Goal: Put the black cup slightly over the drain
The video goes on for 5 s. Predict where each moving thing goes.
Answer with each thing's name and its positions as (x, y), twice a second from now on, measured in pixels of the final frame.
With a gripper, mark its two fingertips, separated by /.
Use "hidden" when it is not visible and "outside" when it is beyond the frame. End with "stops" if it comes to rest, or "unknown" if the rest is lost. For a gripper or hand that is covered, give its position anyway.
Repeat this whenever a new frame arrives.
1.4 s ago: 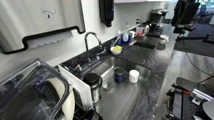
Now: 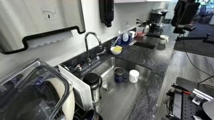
gripper: (173, 23)/(175, 32) (165, 24)/(165, 33) (154, 37)/(152, 45) (146, 46)/(145, 51) (144, 47)/(142, 51) (143, 44)/(139, 48) (138, 46)/(134, 49) (132, 59)/(133, 61) (135, 63)/(138, 67) (132, 61)/(133, 67) (131, 62)/(132, 68)

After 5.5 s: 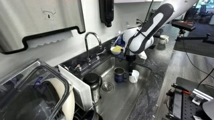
dark blue-black metal mug: (119, 75) (119, 75) (119, 75) (119, 75) (119, 75) (118, 75) (114, 75) (110, 75) (105, 77) (103, 78) (103, 79)
gripper: (130, 69)/(130, 75) (125, 69)/(125, 76) (127, 70)/(126, 76) (127, 72)/(125, 76) (125, 74)/(125, 76) (124, 75)/(124, 76) (121, 76)/(121, 77) (116, 74)/(115, 75) (110, 77)/(109, 78) (108, 78)/(107, 80) (110, 74)/(107, 80)

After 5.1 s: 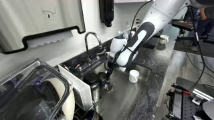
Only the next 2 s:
gripper: (110, 73)/(107, 80) (111, 71)/(108, 77) (114, 68)/(112, 74) (122, 65)/(122, 71) (126, 59)/(127, 65)

